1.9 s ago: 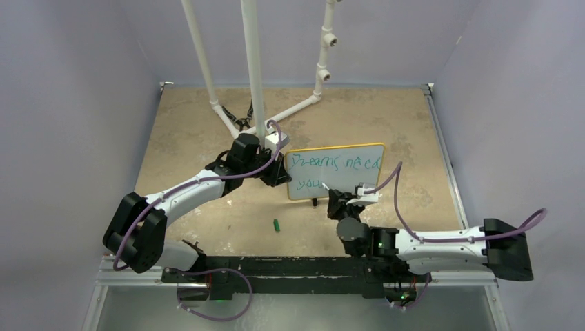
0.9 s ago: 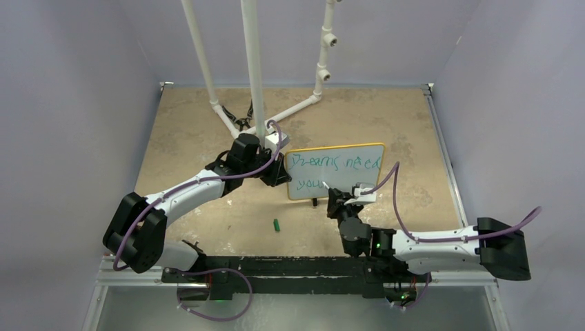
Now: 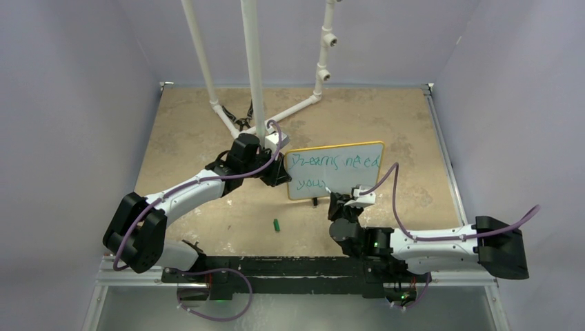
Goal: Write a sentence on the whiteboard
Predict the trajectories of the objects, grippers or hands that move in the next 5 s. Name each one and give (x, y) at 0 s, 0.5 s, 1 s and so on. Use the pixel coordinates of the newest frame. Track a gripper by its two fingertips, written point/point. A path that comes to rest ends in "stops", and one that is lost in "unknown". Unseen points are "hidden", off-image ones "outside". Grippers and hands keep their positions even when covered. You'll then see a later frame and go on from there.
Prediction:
white marker with green tip: (331, 194) (331, 192) (332, 189) (335, 189) (338, 183) (341, 177) (344, 173) (340, 180) stops
robot's left gripper: (289, 177)/(291, 178) (289, 177)/(291, 178) (289, 177)/(291, 178) (289, 177)/(291, 178) (285, 175)/(291, 180) (278, 154)/(294, 166) (283, 130)/(300, 144) (309, 137)/(323, 152) (319, 148)/(323, 154) (321, 155)/(321, 156) (315, 154)/(316, 155)
robot's right gripper: (333, 192)/(335, 192) (333, 190)/(335, 190) (334, 188)/(336, 188) (337, 188)/(338, 188) (339, 182)/(341, 182) (338, 180)/(340, 180) (348, 172)/(350, 171) (342, 179)/(344, 179) (343, 178)/(345, 178) (345, 178)/(347, 178) (340, 178)/(341, 178)

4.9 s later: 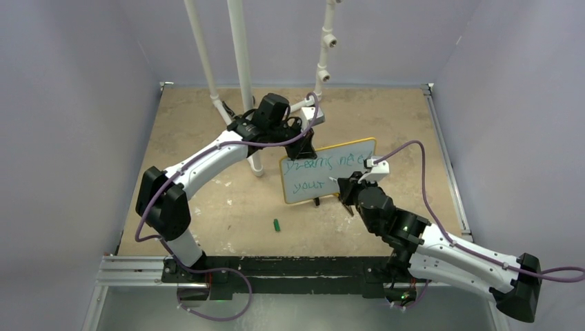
robot's left gripper: (316, 154)/(316, 156) (311, 153)/(312, 154) (304, 155)/(305, 157) stops

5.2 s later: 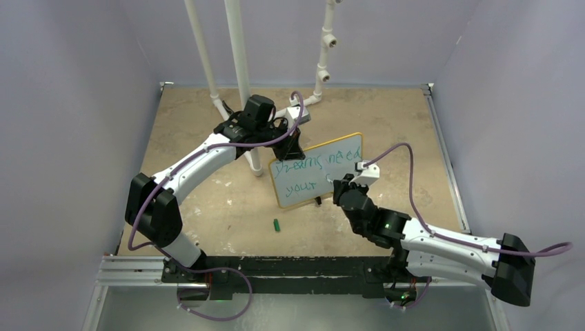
robot's right gripper: (336, 179)/(338, 180) (341, 177)/(342, 177) (337, 174)/(339, 174) (334, 179)/(336, 179) (335, 182)/(336, 182) (337, 182)/(338, 183) (341, 180)/(343, 180) (344, 181)/(346, 181) (348, 175)/(350, 175) stops

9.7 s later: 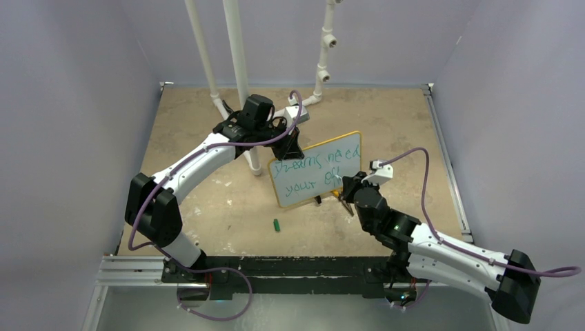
robot's left gripper: (303, 154)/(303, 155) (303, 154)/(303, 155) (303, 154)/(303, 155) (303, 154)/(303, 155) (300, 143)/(308, 157) (312, 138)/(322, 154) (318, 148)/(320, 153) stops

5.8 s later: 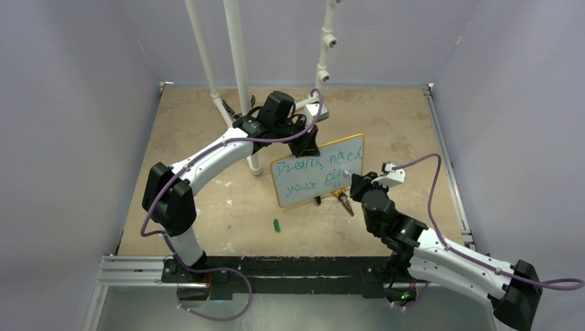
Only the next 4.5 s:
robot's right gripper: (355, 174)/(356, 174) (359, 174)/(360, 175) (360, 174)/(362, 175) (357, 173)/(359, 173) (359, 176)/(361, 177) (360, 176)/(361, 176) (361, 174)/(362, 175) (362, 174)/(364, 175) stops

